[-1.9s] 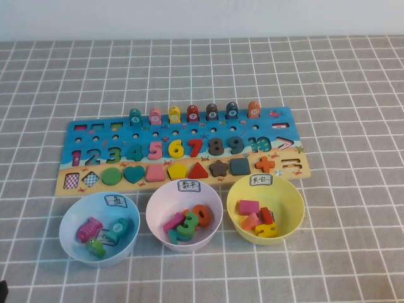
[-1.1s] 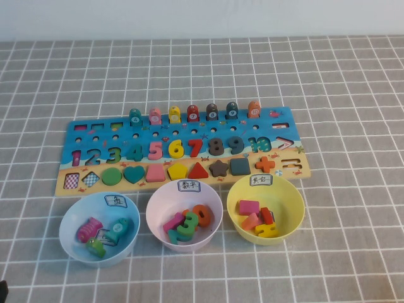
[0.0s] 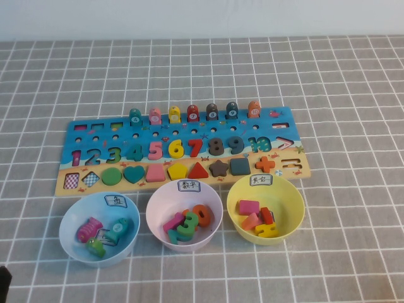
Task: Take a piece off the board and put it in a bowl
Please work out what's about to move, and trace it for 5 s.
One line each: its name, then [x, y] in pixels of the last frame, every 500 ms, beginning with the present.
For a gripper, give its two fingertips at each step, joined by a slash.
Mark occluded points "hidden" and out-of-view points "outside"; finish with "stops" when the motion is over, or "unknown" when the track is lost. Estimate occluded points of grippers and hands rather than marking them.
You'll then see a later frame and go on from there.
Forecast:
robot's left gripper: outside outside outside [40, 169]/[40, 169] [68, 155]/[68, 155] [82, 147]/[82, 147] [109, 140]/[108, 160] [103, 149]/[101, 169] [108, 150]/[105, 170] [113, 145]/[109, 171] [115, 157]/[110, 182]

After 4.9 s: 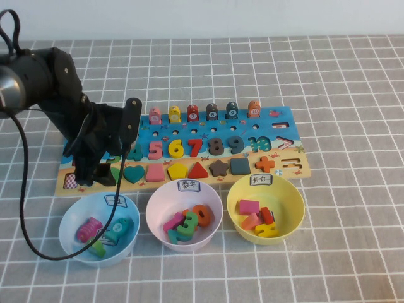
green round block: [112, 176] [112, 176] [112, 176] [112, 176] [112, 176] [112, 175] [112, 174] [110, 162] [120, 155] [136, 152] hidden
robot's left gripper: [115, 156]/[110, 180] [116, 160]/[111, 184] [116, 162]/[111, 186] [116, 164]/[111, 187] [115, 170]/[112, 187] [114, 171]/[112, 185] [114, 168]/[112, 182] [113, 160]/[111, 175] [102, 127]/[106, 142] [135, 142]/[146, 151] [253, 154]/[266, 168]

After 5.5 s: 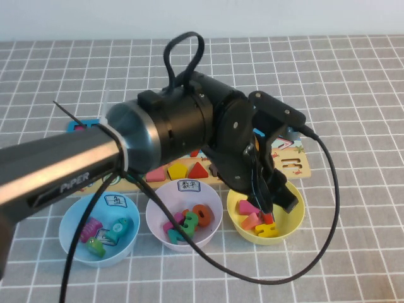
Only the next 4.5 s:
green round block: hidden [260, 206] [258, 217] [270, 212] stops
robot's left gripper: [256, 187]/[271, 198] [257, 195]/[273, 205] [254, 207]/[271, 218] [256, 195]/[280, 210] [251, 160]/[252, 160] [195, 154]/[195, 155] [144, 198]/[144, 199] [134, 180]/[135, 180] outside outside

